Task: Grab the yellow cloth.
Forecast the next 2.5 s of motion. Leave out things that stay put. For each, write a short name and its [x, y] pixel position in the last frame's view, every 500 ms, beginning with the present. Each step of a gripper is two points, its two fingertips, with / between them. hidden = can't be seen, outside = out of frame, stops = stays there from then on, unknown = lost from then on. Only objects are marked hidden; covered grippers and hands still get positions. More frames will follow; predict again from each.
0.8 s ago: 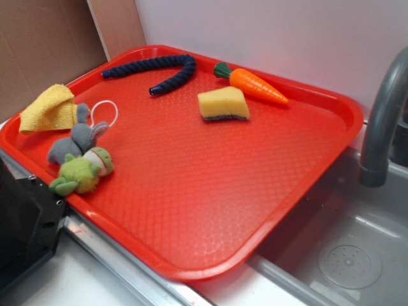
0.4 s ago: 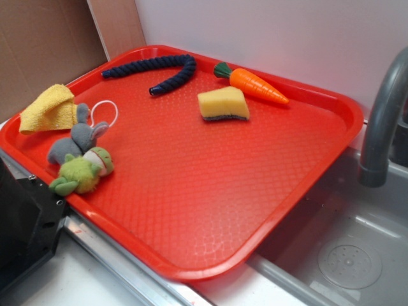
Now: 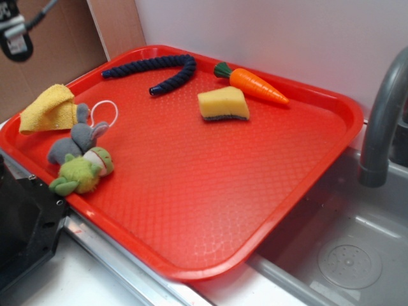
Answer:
yellow cloth: [50, 111] [50, 111] [50, 111] [57, 96] [69, 71] [78, 52]
robot gripper: [21, 59]/[24, 31] [27, 84]/[31, 55] [32, 109]/[37, 78] [38, 103]/[42, 77] [44, 77]/[46, 59] [49, 56]/[50, 45]

